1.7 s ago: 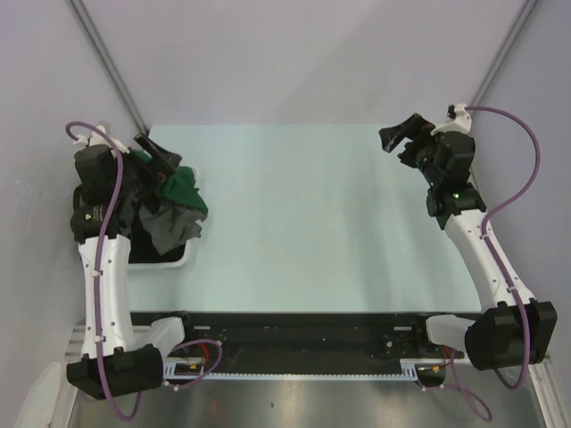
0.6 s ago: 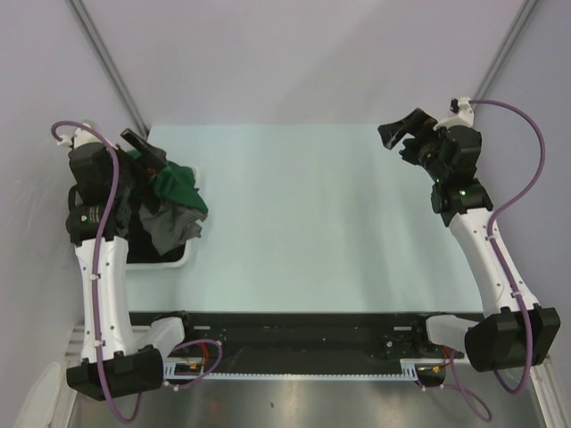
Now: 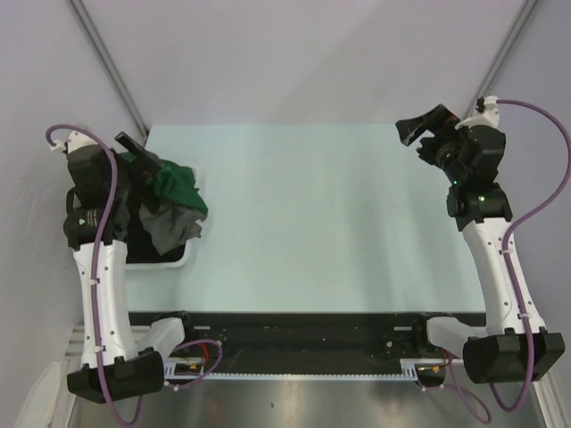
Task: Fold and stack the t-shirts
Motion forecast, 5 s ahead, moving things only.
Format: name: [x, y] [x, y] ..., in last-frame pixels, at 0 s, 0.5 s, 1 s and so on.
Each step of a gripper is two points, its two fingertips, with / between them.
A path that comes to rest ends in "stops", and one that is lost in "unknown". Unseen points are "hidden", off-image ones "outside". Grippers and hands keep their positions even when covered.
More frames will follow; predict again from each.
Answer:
green t-shirt: [164, 182] [164, 182] [164, 182] [164, 182] [164, 182] [164, 181] [159, 172] [145, 154] [125, 135] [116, 134] [123, 142]
robot's left gripper: [128, 180]/[154, 156] [152, 205]/[174, 182] [131, 188]/[154, 162] [129, 186]/[150, 161] [139, 184]/[155, 161] [147, 181]/[148, 181] [128, 149]/[128, 149] [101, 121]/[101, 121] [68, 76]/[68, 76] [56, 62]/[56, 62] [62, 75]/[62, 75]
robot's right gripper: [398, 123]/[421, 138] [398, 137]/[417, 155] [384, 133]/[402, 150] [381, 143]/[400, 160] [376, 144]/[397, 162] [381, 142]/[401, 160] [374, 131]/[394, 148] [351, 133]/[371, 149] [355, 130]/[377, 145] stops

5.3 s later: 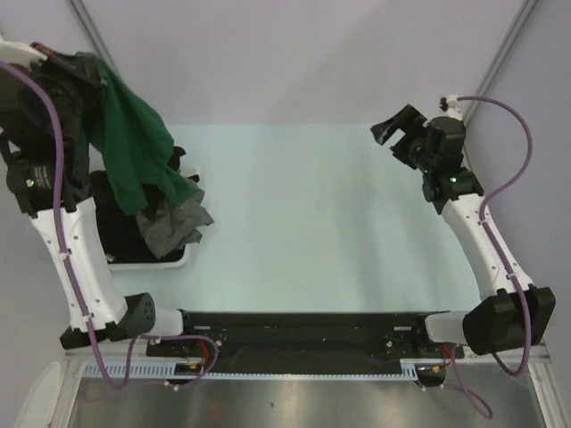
green t-shirt: [130, 141] [194, 148] [257, 179] [319, 209] [319, 211] [319, 211] [319, 211] [319, 211] [320, 186] [324, 171] [333, 160]
robot's left gripper: [92, 56]/[92, 56] [289, 67]/[289, 67] [297, 191]/[297, 191] [293, 184]/[293, 184] [249, 176]/[279, 169] [223, 220]/[252, 210] [226, 235]/[254, 225] [234, 233]/[261, 223] [258, 226]/[283, 221] [309, 207]/[335, 210] [309, 180]/[309, 180]
robot's right gripper: [374, 128]/[396, 145] [440, 132]/[462, 156] [413, 168]/[434, 187] [393, 162]/[418, 176] [343, 182]/[372, 184] [313, 217]/[334, 215] [319, 219]/[335, 217] [314, 195]/[314, 195] [287, 110]/[287, 110] [303, 93]/[303, 93] [318, 77]/[318, 77]

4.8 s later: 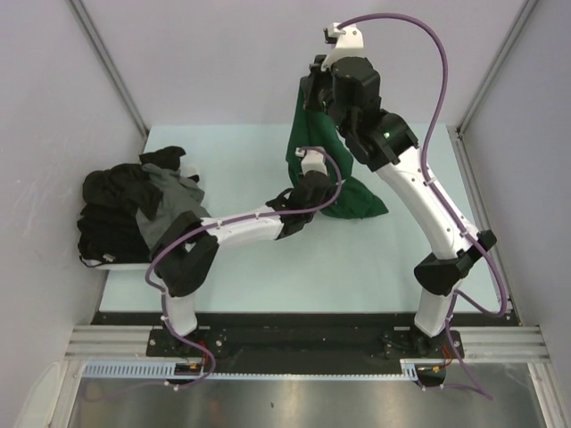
green t-shirt: [327, 165] [345, 152] [354, 153] [353, 150] [349, 154] [344, 175] [338, 203] [337, 217] stops
robot's left gripper: [329, 185]/[330, 185] [205, 107]/[205, 107] [289, 201]/[314, 209] [344, 195]/[370, 199] [341, 202]/[341, 202] [269, 149]/[269, 149] [267, 231]/[275, 236] [248, 227]/[274, 225] [249, 223]/[267, 214] [260, 209]/[260, 209] [257, 185]/[257, 185]
robot's right gripper: [305, 81]/[305, 81] [358, 53]/[358, 53] [384, 57]/[384, 57] [374, 60]/[374, 60] [384, 56]/[384, 56] [410, 60]/[410, 60] [416, 166]/[416, 166] [425, 181]/[425, 181] stops

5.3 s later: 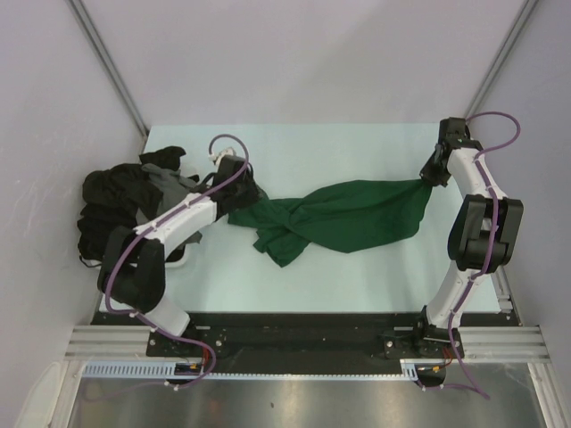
green t-shirt: [337, 218] [337, 218] [333, 214] [302, 190] [292, 186] [314, 222] [314, 203] [311, 188] [314, 203] [317, 244] [319, 245]
robot's left gripper: [250, 200]/[261, 194] [249, 210]/[262, 203] [261, 204]/[261, 204] [223, 119]/[223, 119] [202, 117]/[202, 117] [235, 186]/[235, 186] [257, 153]/[257, 153] [232, 126]/[232, 126] [177, 124]/[177, 124] [241, 207]/[241, 207] [251, 184]/[251, 184]
robot's right gripper: [427, 184]/[427, 184] [426, 185]/[426, 185] [426, 186]/[426, 186] [423, 171]/[423, 171] [431, 143]/[431, 143] [429, 203]/[429, 203] [416, 172]/[416, 172] [417, 131]/[417, 131] [452, 142]/[452, 142] [407, 217]/[407, 217] [392, 190]/[419, 202]

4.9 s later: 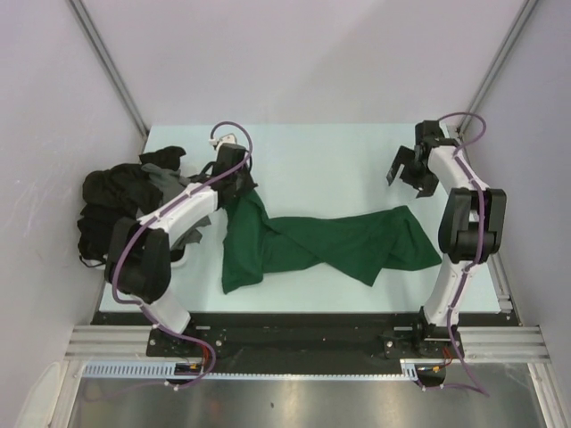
green t-shirt: [319, 244] [319, 245] [319, 245] [319, 245] [321, 235] [329, 184] [318, 119] [310, 135] [323, 174] [337, 213] [337, 215]
robot's left gripper: [251, 184]/[251, 184] [246, 192]/[246, 192] [243, 196]/[243, 196] [242, 198]/[242, 198] [241, 199]/[241, 199] [228, 105]/[228, 105] [192, 24]/[192, 24] [220, 71]/[220, 71] [291, 243]/[291, 243] [328, 198]/[328, 199] [286, 213]/[311, 206]
robot's right gripper: [391, 185]/[417, 196] [370, 262]/[391, 276] [364, 278]/[377, 287] [363, 279]/[369, 283] [370, 260]/[370, 260] [406, 92]/[406, 92] [447, 41]/[447, 41] [462, 78]/[462, 78] [433, 217]/[433, 217] [435, 210]/[435, 210] [433, 210]/[433, 210]

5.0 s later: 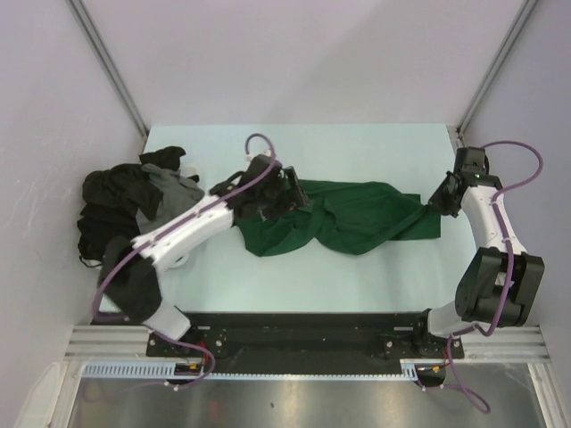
green t-shirt: [337, 215] [337, 215] [337, 215] [337, 215] [337, 215] [335, 214] [322, 161] [314, 120] [309, 131] [301, 134] [299, 136]
robot's left gripper: [286, 213]/[310, 204] [305, 216]/[318, 200] [304, 221]/[312, 203] [303, 220]/[308, 208] [306, 214]/[310, 205] [302, 199]/[302, 199] [215, 89]/[215, 89] [161, 2]/[161, 2] outside outside outside
robot's right gripper: [433, 210]/[433, 210] [433, 209]/[433, 209] [433, 209]/[433, 209] [434, 210]/[434, 210] [434, 210]/[434, 210] [435, 209]/[435, 209] [459, 122]/[459, 122] [508, 41]/[508, 41] [517, 48]/[517, 48] [511, 59]/[511, 59] [510, 67]/[510, 67]

